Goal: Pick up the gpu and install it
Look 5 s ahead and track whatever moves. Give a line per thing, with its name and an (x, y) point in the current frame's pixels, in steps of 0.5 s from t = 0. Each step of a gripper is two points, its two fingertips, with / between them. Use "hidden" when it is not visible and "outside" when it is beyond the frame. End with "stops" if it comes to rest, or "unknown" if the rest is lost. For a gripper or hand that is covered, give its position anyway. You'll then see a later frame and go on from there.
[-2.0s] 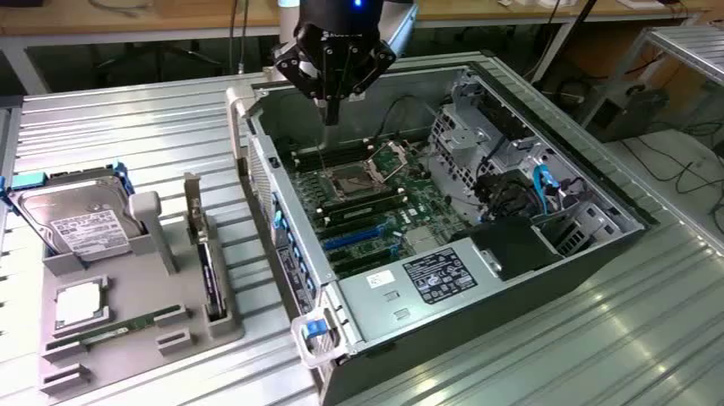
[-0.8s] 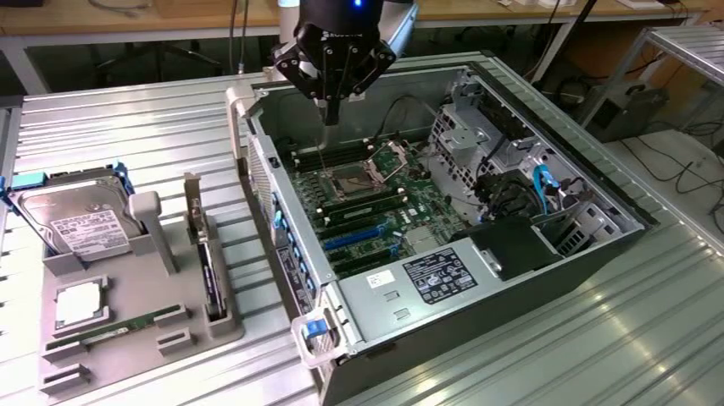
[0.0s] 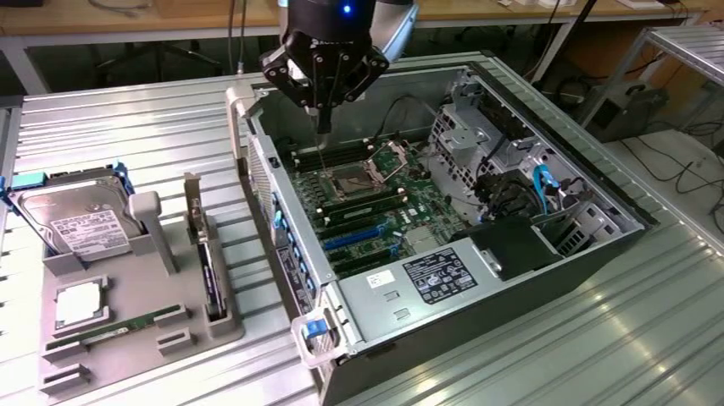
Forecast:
gripper: (321, 129)/(321, 129) (313, 136)/(312, 136) (301, 143)/(300, 143) (285, 152)/(285, 152) (265, 163)/(264, 163) (235, 177)/(235, 178) (205, 194)/(205, 194) (192, 204)/(192, 204) stops

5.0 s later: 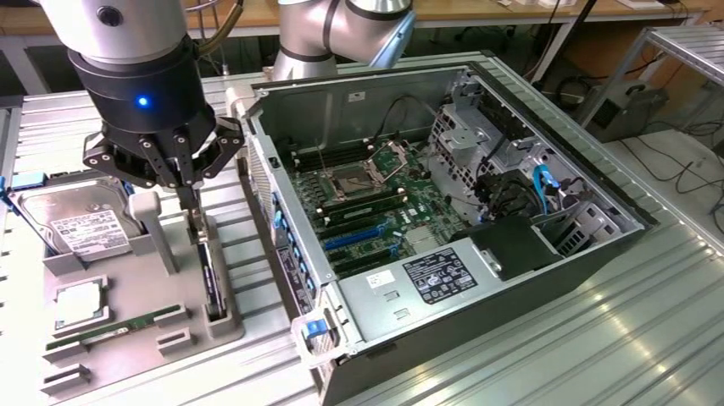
gripper: (192, 204)/(191, 204) (192, 204)/(191, 204) (197, 203)/(186, 205) (209, 204)/(176, 211) (211, 213)/(178, 219) (212, 220)/(181, 226) (215, 225)/(184, 232) (217, 232)/(186, 238) (217, 237)/(188, 244) (218, 243)/(189, 249) (218, 248)/(190, 254)

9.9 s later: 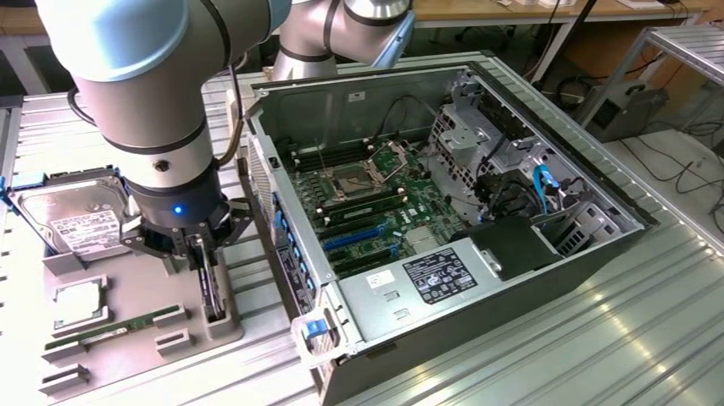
graphics card with metal bracket: (204, 261) (204, 259) (204, 258) (201, 252) (198, 246) (197, 242) (197, 240) (197, 240) (200, 236) (208, 227) (215, 218)
gripper: (212, 262)/(198, 265) (212, 262)/(198, 265) (211, 260)/(197, 263) (210, 256)/(196, 260) (207, 246)/(192, 250) (205, 239)/(190, 243) (205, 238)/(190, 242) (204, 237)/(189, 241) (204, 237)/(189, 241) (204, 236)/(189, 240) (205, 226)/(189, 230)

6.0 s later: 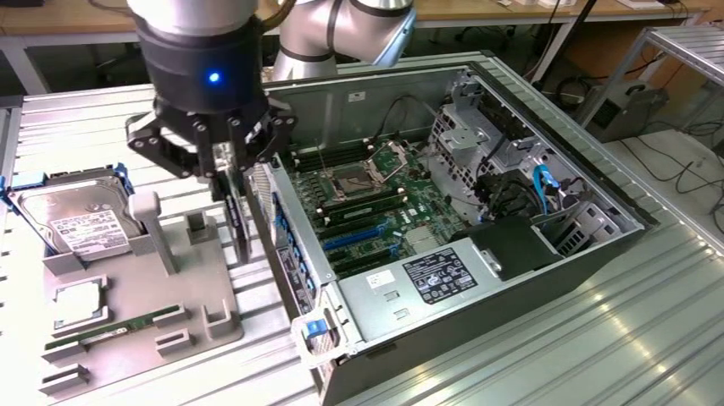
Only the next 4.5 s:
graphics card with metal bracket: (231, 200) (252, 186) (281, 170) (309, 158) (330, 153) (345, 152) (358, 152) (371, 152) (384, 152) (391, 152)
gripper: (235, 194)/(218, 198) (258, 175)/(241, 179) (276, 156)/(258, 160) (311, 141)/(294, 144) (335, 136)/(319, 139) (358, 134)/(343, 136) (374, 131)/(360, 134) (381, 134)/(368, 137) (396, 139)/(383, 141) (397, 139)/(384, 141)

